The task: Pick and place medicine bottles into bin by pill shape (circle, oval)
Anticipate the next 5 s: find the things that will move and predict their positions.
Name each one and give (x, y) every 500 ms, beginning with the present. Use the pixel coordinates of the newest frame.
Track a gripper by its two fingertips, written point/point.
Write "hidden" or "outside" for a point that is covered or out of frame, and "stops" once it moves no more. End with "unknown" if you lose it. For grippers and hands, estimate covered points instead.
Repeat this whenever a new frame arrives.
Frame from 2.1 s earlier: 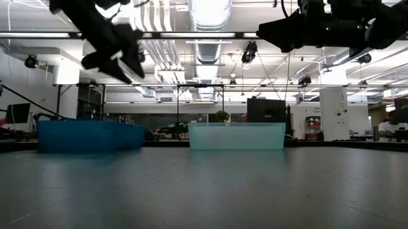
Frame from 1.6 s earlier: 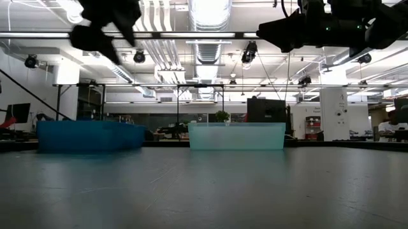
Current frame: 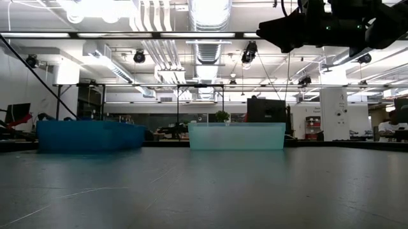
clear medicine bottle: hidden hidden hidden hidden (47, 80) (152, 77) (190, 62) (207, 51) (211, 42) (212, 38) (210, 39)
left gripper: outside outside outside outside (42, 72)/(47, 68) (146, 71)/(149, 68) (182, 59)/(184, 56) (198, 49)/(200, 46) (201, 40)/(203, 36) (202, 37)/(205, 32) (198, 35)/(202, 28)
right gripper: (256, 34)/(259, 26) (256, 34)/(259, 26) (256, 34)/(259, 26) (256, 34)/(259, 26) (256, 34)/(259, 26) (253, 29)/(256, 18) (246, 10)/(249, 5) (234, 16)/(237, 10) (220, 39)/(221, 27) (214, 48)/(215, 37) (215, 49)/(215, 41)

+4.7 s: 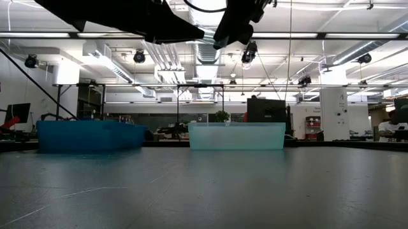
clear medicine bottle: (212, 38) (209, 39) (225, 66) (248, 99) (257, 117) hidden hidden hidden hidden hidden hidden
left gripper: (202, 38)/(205, 32) (194, 33)/(200, 25) (172, 25)/(176, 21) (160, 19)/(164, 16) (160, 18)/(164, 15) (161, 18)/(166, 15) (158, 19)/(164, 15) (140, 22)/(146, 19) (122, 20)/(130, 21) (105, 15)/(115, 21) (88, 10)/(99, 21)
right gripper: (214, 48)/(215, 39) (215, 50)/(215, 42) (230, 75)/(228, 71) (250, 105)/(247, 103) (259, 123)/(256, 121) (258, 130)/(254, 129) (255, 129)/(251, 128) (251, 94)/(246, 90) (259, 76)/(255, 71) (276, 69)/(274, 65) (293, 62)/(293, 60)

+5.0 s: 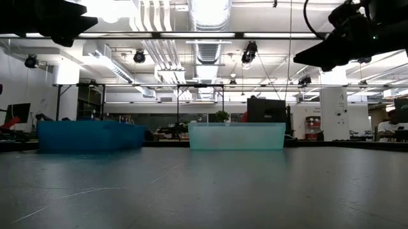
left gripper: (87, 10)/(98, 21) (86, 10)/(97, 21) (88, 14)/(98, 25) (94, 27)/(103, 38) (99, 37)/(104, 43) stops
right gripper: (295, 62)/(294, 59) (309, 52)/(309, 49) (315, 58)/(315, 56) (315, 64)/(315, 61) (314, 66)/(314, 64) stops

